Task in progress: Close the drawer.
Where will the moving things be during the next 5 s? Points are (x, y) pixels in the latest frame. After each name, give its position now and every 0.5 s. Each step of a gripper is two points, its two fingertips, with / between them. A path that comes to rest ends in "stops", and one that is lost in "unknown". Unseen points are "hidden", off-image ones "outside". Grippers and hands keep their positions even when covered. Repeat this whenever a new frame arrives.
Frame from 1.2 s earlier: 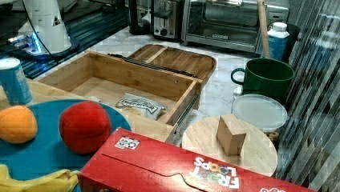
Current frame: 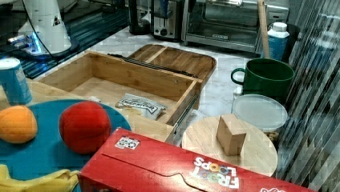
wooden drawer with black handle: (123, 93) (123, 93) (123, 93) (123, 93) (123, 93) (113, 100) (103, 107) (91, 116) (76, 126) (70, 130) (70, 130)
black robot gripper: (164, 15)/(165, 13) (171, 30)/(172, 28) (172, 44)/(174, 41) (165, 56)/(167, 54) (158, 68)/(160, 66) (149, 77)/(151, 74) (140, 85)/(142, 82) (131, 94)/(133, 91) (121, 105)/(124, 101) (117, 108)/(120, 105) (118, 108)/(120, 105)

